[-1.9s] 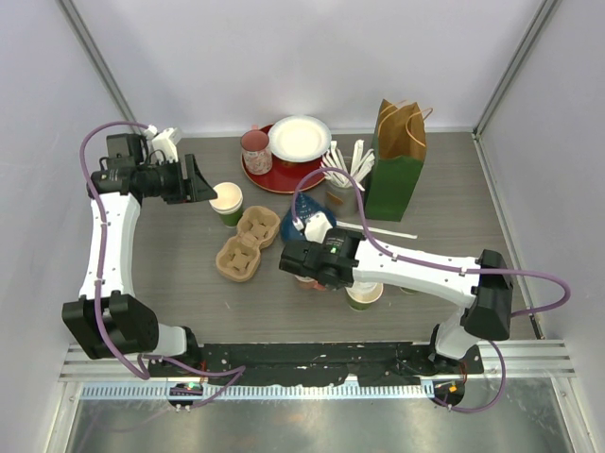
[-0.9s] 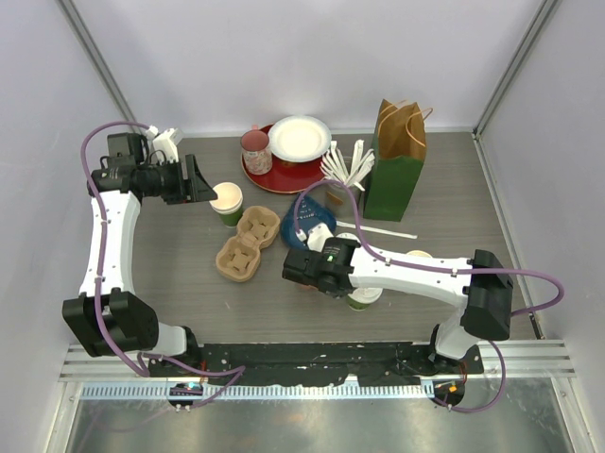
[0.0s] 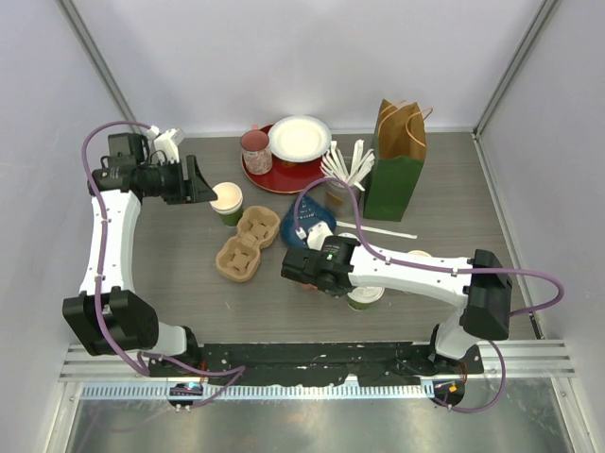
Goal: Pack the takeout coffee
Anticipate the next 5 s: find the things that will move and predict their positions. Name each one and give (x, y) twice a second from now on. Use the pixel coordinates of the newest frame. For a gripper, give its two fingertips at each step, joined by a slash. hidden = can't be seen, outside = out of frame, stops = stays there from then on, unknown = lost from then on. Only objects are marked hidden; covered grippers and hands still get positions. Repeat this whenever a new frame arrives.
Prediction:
robot's left gripper: (201, 197)/(217, 196) (201, 197)/(217, 196) (202, 198)/(218, 196) (202, 199)/(218, 197) (202, 199)/(218, 198) (202, 199)/(218, 198) (228, 197)/(238, 198) (324, 253)/(324, 253) (376, 271)/(376, 271) (378, 275)/(378, 275) (372, 288)/(372, 289)
robot's right gripper: (350, 282)/(350, 282) (351, 279)/(351, 279) (351, 277)/(351, 277) (354, 280)/(354, 279) (355, 284)/(359, 282) (348, 287)/(363, 278) (356, 261)/(359, 260) (379, 264)/(379, 264) (383, 267)/(383, 267) (379, 266)/(379, 267) (377, 282)/(377, 283)

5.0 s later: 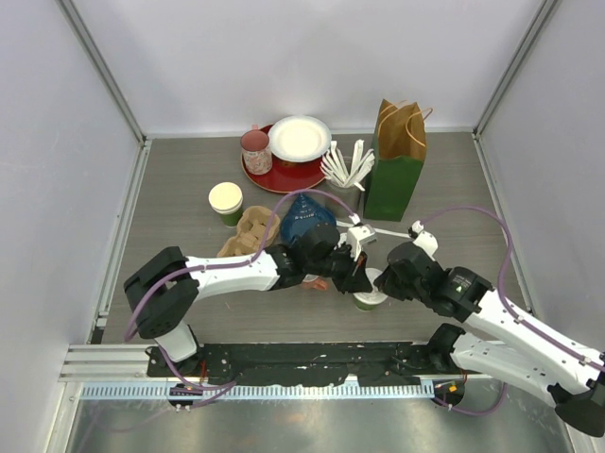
robot's left gripper: (372, 288)/(372, 289) (380, 277)/(380, 277) (367, 283)/(367, 284) (373, 276)/(373, 276) (366, 278)/(366, 278) (365, 262)/(365, 262) (277, 196)/(293, 199) (228, 214)/(244, 210) stops
robot's right gripper: (377, 282)/(377, 283) (381, 263)/(381, 263) (380, 284)/(380, 284) (375, 260)/(375, 260) (380, 284)/(381, 284) (370, 256)/(372, 256) (330, 226)/(361, 222) (332, 227)/(345, 224) (332, 235)/(345, 232) (328, 238)/(342, 235) (332, 241)/(345, 239)

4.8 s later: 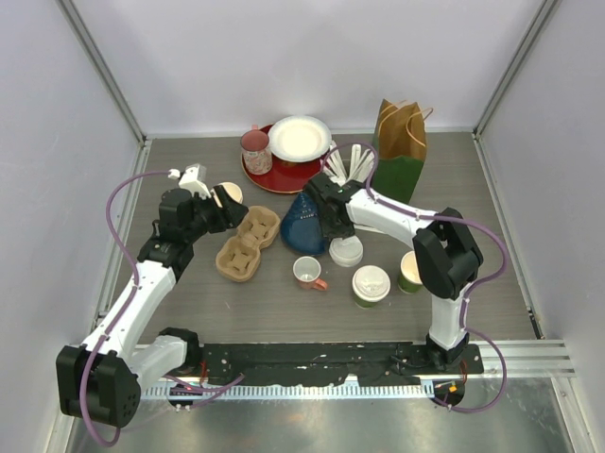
white plastic lid: (346, 247) (346, 247) (347, 250) (348, 250) (348, 250) (349, 251) (351, 251) (354, 251) (366, 253) (377, 255) (377, 255)
robot's right gripper: (330, 239)/(343, 237) (330, 231)/(344, 229) (334, 251)/(347, 246) (336, 249)/(343, 246) (336, 251)/(342, 247) (334, 252)/(341, 248) (338, 252)/(342, 249) (343, 250)/(343, 250) (343, 241)/(343, 241) (347, 226)/(347, 226) (374, 239)/(384, 237)

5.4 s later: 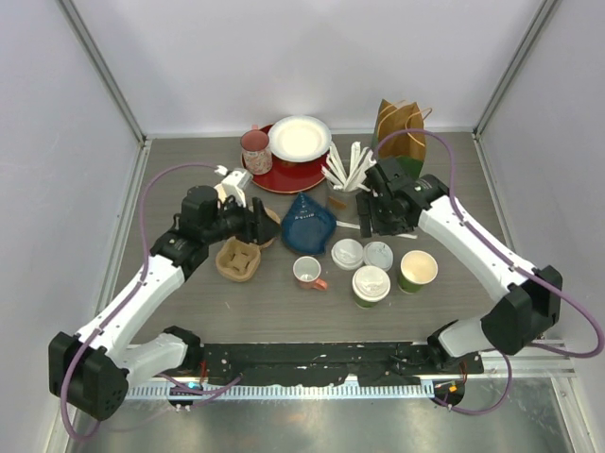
green paper cup: (370, 288) (370, 288) (366, 288) (351, 290) (340, 296) (347, 292) stops
white plastic lid: (371, 282) (371, 282) (367, 283) (351, 286) (337, 289) (346, 282) (348, 285) (350, 288) stops
robot's left gripper: (268, 223)/(283, 227) (297, 244)/(309, 252) (301, 248)/(313, 256) (301, 246)/(313, 254) (304, 249)/(313, 256) (313, 260)/(320, 273) stops
robot's right gripper: (365, 237)/(392, 233) (374, 267)/(402, 267) (369, 287)/(390, 287) (354, 289)/(373, 288) (339, 294)/(358, 291) (351, 268)/(372, 267) (366, 242)/(386, 240) (366, 254)/(382, 252) (365, 258)/(377, 256) (370, 265)/(379, 262) (371, 262)/(376, 261)

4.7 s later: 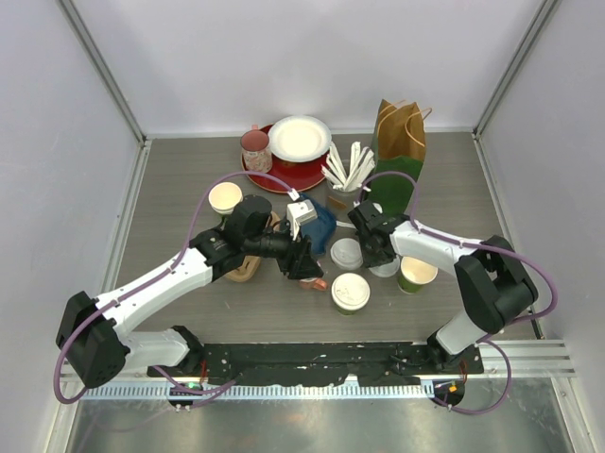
white plastic lid: (384, 263) (383, 261) (378, 253) (373, 241) (384, 240) (419, 255) (420, 266) (422, 257) (421, 269) (419, 261) (420, 263)
robot's right gripper: (372, 264)/(380, 263) (372, 260)/(372, 260) (371, 248)/(372, 248) (369, 235)/(369, 235) (370, 230)/(370, 230) (407, 249)/(408, 249) (408, 261)/(408, 261) (411, 251)/(411, 251) (412, 264)/(412, 264) (408, 256)/(408, 256) (406, 259)/(407, 259)

